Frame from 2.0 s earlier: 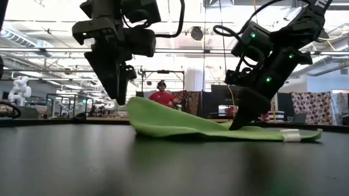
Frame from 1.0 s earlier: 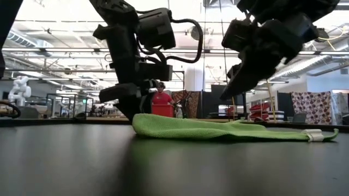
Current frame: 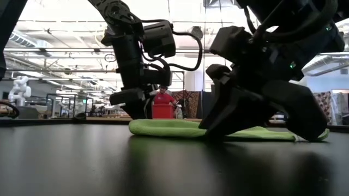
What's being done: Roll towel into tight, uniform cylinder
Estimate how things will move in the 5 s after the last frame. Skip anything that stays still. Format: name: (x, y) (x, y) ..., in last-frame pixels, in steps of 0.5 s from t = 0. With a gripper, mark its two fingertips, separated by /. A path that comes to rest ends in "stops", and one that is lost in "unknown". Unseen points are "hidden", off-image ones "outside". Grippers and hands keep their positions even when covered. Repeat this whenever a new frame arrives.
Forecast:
green towel: (215, 131) (213, 125) (210, 119) (207, 115) (206, 115) (206, 115) (206, 115) (206, 116) (206, 116) (206, 119) (210, 126)
left gripper: (141, 125)/(149, 125) (136, 112)/(143, 111) (145, 97)/(150, 95) (168, 90)/(171, 87) (174, 101)/(179, 95) (162, 108)/(168, 101) (152, 108)/(159, 102) (173, 100)/(178, 95) (147, 105)/(152, 100) (115, 110)/(126, 108) (96, 115)/(116, 114)
right gripper: (200, 127)/(207, 137) (191, 114)/(196, 120) (185, 101)/(188, 104) (182, 92)/(185, 95) (181, 91)/(184, 95) (181, 91)/(184, 95) (181, 91)/(184, 95) (182, 91)/(185, 94) (182, 91)/(185, 95) (185, 95)/(189, 98) (198, 103)/(203, 106)

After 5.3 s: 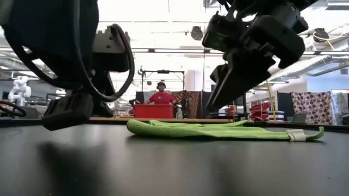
left gripper: (88, 118)/(112, 117) (123, 116)/(131, 114) (120, 118)/(125, 115) (117, 128)/(122, 125) (127, 120)/(131, 116) (139, 105)/(143, 102) (153, 77)/(161, 68) (153, 66)/(163, 57) (154, 63)/(165, 52) (155, 59)/(166, 48) (156, 55)/(167, 44)
right gripper: (206, 107)/(212, 112) (202, 105)/(207, 109) (200, 105)/(206, 109) (191, 101)/(196, 105) (186, 100)/(189, 103) (191, 106)/(195, 109) stops

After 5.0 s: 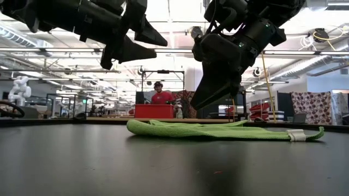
left gripper: (156, 55)/(167, 44) (161, 62)/(170, 50) (131, 110)/(135, 105) (125, 123)/(128, 119) (127, 124)/(130, 120) (129, 127)/(132, 122) (130, 131)/(134, 126) (134, 125)/(138, 121) (133, 134)/(142, 125) (110, 123)/(132, 106) (122, 119)/(136, 111)
right gripper: (190, 104)/(195, 109) (190, 104)/(195, 109) (190, 104)/(195, 109) (185, 105)/(190, 110) (178, 107)/(183, 111) (172, 114)/(177, 118) (167, 126)/(173, 129) (168, 125)/(174, 128) (170, 124)/(177, 127) (170, 124)/(177, 127) (166, 116)/(173, 120)

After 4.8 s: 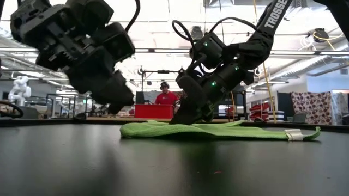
green towel: (209, 131) (209, 131) (203, 131) (172, 132) (174, 131) (179, 131) (174, 131) (158, 132) (143, 132) (134, 133) (133, 133)
left gripper: (113, 115)/(133, 103) (137, 126)/(140, 123) (122, 131)/(127, 129) (97, 119)/(101, 116) (120, 103)/(123, 100) (137, 112)/(141, 110) (119, 135)/(125, 133) (81, 134)/(87, 132) (43, 133)/(49, 132) (20, 132)/(26, 132) (20, 132)/(26, 132)
right gripper: (169, 124)/(176, 127) (162, 105)/(170, 109) (174, 120)/(179, 123) (216, 125)/(220, 127) (245, 125)/(249, 126) (250, 118)/(254, 119) (234, 108)/(238, 110) (221, 103)/(225, 105) (208, 98)/(211, 100) (193, 105)/(197, 107) (187, 124)/(191, 127)

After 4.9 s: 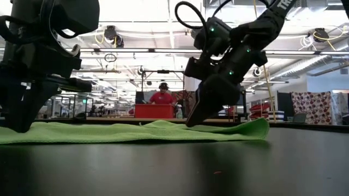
green towel: (134, 133) (132, 133) (130, 132) (129, 131) (129, 132) (127, 132) (124, 131) (122, 130) stops
left gripper: (20, 132)/(26, 132) (20, 132)/(26, 131) (20, 131)/(26, 130) (20, 131)/(26, 130) (20, 131)/(26, 130) (20, 131)/(26, 130) (21, 131)/(27, 131) (18, 131)/(24, 130) (14, 131)/(20, 130) (18, 128)/(28, 126) (51, 120)/(63, 117)
right gripper: (185, 124)/(189, 127) (192, 124)/(196, 126) (197, 117)/(201, 120) (196, 102)/(200, 104) (196, 99)/(199, 101) (190, 110)/(193, 112) (184, 122)/(188, 123) (187, 117)/(191, 119) (194, 115)/(199, 117) (196, 117)/(201, 119) (208, 123)/(213, 126)

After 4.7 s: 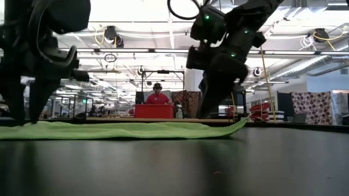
green towel: (119, 131) (121, 132) (145, 134) (152, 134) (152, 134) (152, 134) (152, 134) (152, 134) (161, 126) (173, 117) (169, 100)
left gripper: (21, 126)/(33, 124) (71, 116)/(83, 112) (91, 116)/(105, 113) (63, 115)/(72, 112) (23, 113)/(27, 110) (0, 115)/(0, 112) (0, 122)/(0, 119) (0, 129)/(0, 126) (19, 104)/(22, 101) (44, 71)/(50, 67) (67, 70)/(71, 66)
right gripper: (196, 116)/(200, 119) (216, 127)/(222, 131) (260, 129)/(268, 130) (276, 116)/(297, 119) (282, 99)/(319, 106) (288, 95)/(328, 104) (292, 111)/(317, 118) (297, 126)/(306, 132) (296, 100)/(301, 106) (293, 62)/(297, 69) (275, 65)/(280, 70)

